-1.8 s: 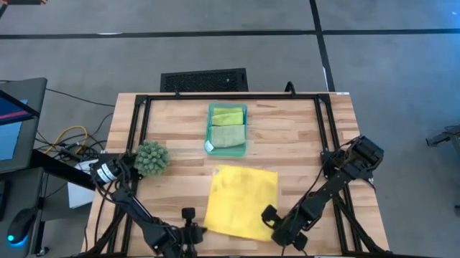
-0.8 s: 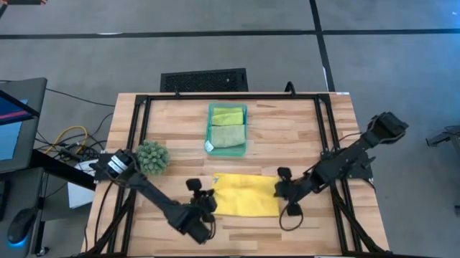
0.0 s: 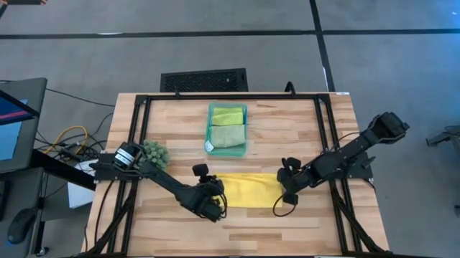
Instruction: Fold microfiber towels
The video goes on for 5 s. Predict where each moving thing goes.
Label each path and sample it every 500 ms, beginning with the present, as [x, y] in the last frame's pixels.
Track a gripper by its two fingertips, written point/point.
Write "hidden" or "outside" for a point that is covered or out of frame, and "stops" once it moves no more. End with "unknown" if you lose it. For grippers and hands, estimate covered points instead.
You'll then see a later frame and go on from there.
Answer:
yellow microfiber towel: [249, 190] [249, 190] [249, 189] [248, 189] [248, 189] [244, 187] [241, 185] [238, 183] [235, 181] [229, 178] [228, 178]
robot's left gripper: [215, 175]/[215, 175] [216, 176]/[216, 176] [216, 176]/[216, 176] [209, 172]/[211, 177] [215, 175]/[217, 180] [209, 172]/[210, 174] [210, 178]/[210, 179] [202, 172]/[202, 172] [198, 165]/[198, 166] [189, 160]/[194, 165] [187, 158]/[194, 165]
robot's right gripper: [280, 184]/[280, 183] [279, 181]/[279, 181] [278, 178]/[279, 173] [278, 172]/[279, 166] [280, 166]/[281, 163] [274, 171]/[275, 168] [272, 171]/[273, 168] [262, 176]/[263, 173] [263, 178]/[263, 174] [260, 168]/[260, 165] [252, 179]/[252, 176]

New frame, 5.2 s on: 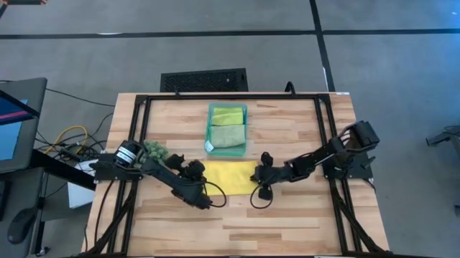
yellow microfiber towel: [227, 178] [229, 178] [229, 178] [229, 178] [240, 183] [249, 186] [249, 192] [248, 194] [244, 197] stops
robot's left gripper: [183, 155]/[192, 163] [180, 152]/[192, 161] [191, 153]/[202, 164] [203, 172]/[210, 186] [199, 176]/[205, 188] [207, 170]/[214, 182] [216, 162]/[222, 173] [226, 168]/[230, 181] [229, 170]/[232, 183] [242, 208]/[241, 223] [242, 228]/[239, 241]
robot's right gripper: [251, 180]/[251, 177] [257, 184]/[258, 181] [257, 182]/[257, 180] [255, 176]/[256, 174] [262, 182]/[263, 179] [266, 185]/[266, 183] [275, 207]/[274, 204] [270, 216]/[269, 213] [265, 227]/[263, 224] [255, 231]/[253, 228] [255, 220]/[254, 217]

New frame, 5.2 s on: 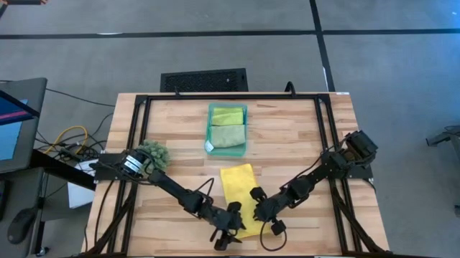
robot's left gripper: [245, 230]/[241, 242] [240, 233]/[238, 240] [236, 237]/[236, 238] [238, 239]/[238, 239] [236, 238]/[236, 238] [242, 235]/[242, 235] [237, 213]/[237, 213] [241, 221]/[241, 221] [237, 214]/[237, 214] [236, 214]/[236, 214] [211, 200]/[211, 200]
robot's right gripper: [255, 220]/[253, 217] [255, 217]/[253, 215] [256, 216]/[254, 213] [253, 219]/[253, 218] [252, 238]/[248, 233] [251, 234]/[246, 227] [252, 233]/[251, 232] [263, 237]/[262, 237] [261, 234]/[261, 234] [251, 220]/[251, 220] [235, 199]/[235, 198]

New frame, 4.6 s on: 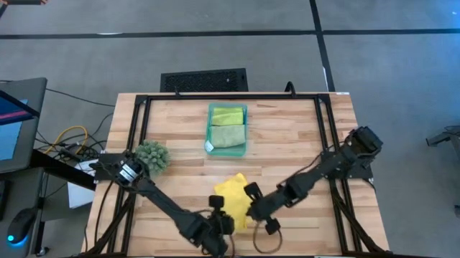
yellow microfiber towel: [236, 202] [235, 198] [235, 196] [235, 194] [235, 191] [235, 189] [234, 189] [233, 188] [233, 190] [235, 194] [238, 198]
robot's left gripper: [231, 215]/[231, 215] [208, 197]/[208, 197] [212, 195]/[212, 195] [214, 195]/[214, 195] [215, 199]/[215, 199] [216, 202]/[216, 202] [223, 191]/[223, 191] [216, 185]/[216, 185] [221, 184]/[221, 184] [218, 179]/[218, 179] [224, 184]/[224, 184]
robot's right gripper: [247, 216]/[247, 215] [233, 196]/[233, 196] [226, 188]/[226, 187] [226, 183]/[226, 183] [229, 180]/[229, 179] [227, 181]/[225, 174] [239, 178]/[238, 170] [241, 173]/[241, 169] [240, 176]/[240, 173] [249, 189]/[249, 187] [245, 186]/[245, 183]

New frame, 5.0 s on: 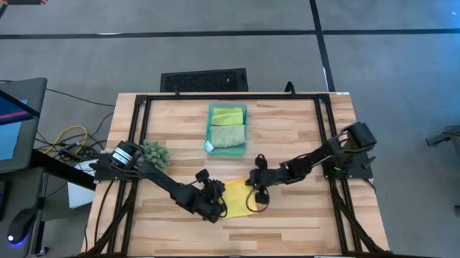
yellow microfiber towel: [238, 198] [240, 195] [241, 193] [243, 192] [245, 192] [251, 208] [250, 213] [247, 208] [247, 205] [248, 211] [248, 211]
robot's left gripper: [224, 184]/[224, 184] [224, 181]/[224, 181] [231, 195]/[231, 195] [234, 195]/[234, 195] [229, 191]/[229, 191] [237, 203]/[237, 203] [236, 200]/[236, 200] [237, 204]/[237, 204] [237, 200]/[237, 200] [234, 199]/[234, 199] [238, 202]/[238, 202]
robot's right gripper: [245, 186]/[245, 183] [247, 183]/[247, 180] [245, 216]/[242, 209] [241, 212]/[238, 205] [245, 209]/[244, 208] [249, 218]/[248, 217] [254, 228]/[253, 227] [248, 220]/[247, 219] [245, 209]/[244, 209] [252, 223]/[251, 222] [242, 209]/[242, 208]

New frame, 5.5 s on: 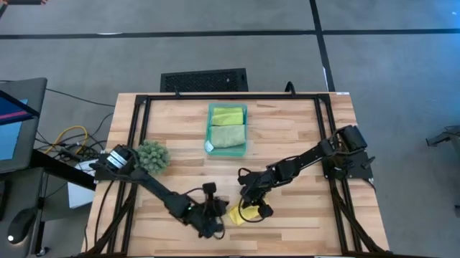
yellow microfiber towel: [247, 210] [248, 209] [249, 207] [250, 206] [248, 204] [247, 203] [246, 202] [245, 200] [245, 200] [239, 201] [237, 200]
robot's left gripper: [229, 201]/[229, 201] [227, 218]/[227, 218] [234, 207]/[234, 207] [233, 209]/[233, 209] [231, 213]/[231, 213] [234, 215]/[234, 215] [234, 212]/[234, 212] [231, 198]/[231, 198] [234, 203]/[234, 203] [225, 198]/[225, 198] [220, 197]/[220, 197]
robot's right gripper: [242, 208]/[241, 208] [243, 210]/[242, 210] [242, 213]/[242, 212] [242, 207]/[241, 206] [242, 202]/[241, 201] [235, 198]/[233, 192] [251, 195]/[248, 189] [254, 193]/[253, 190] [252, 196]/[251, 192] [243, 201]/[240, 190] [243, 198]/[242, 196]

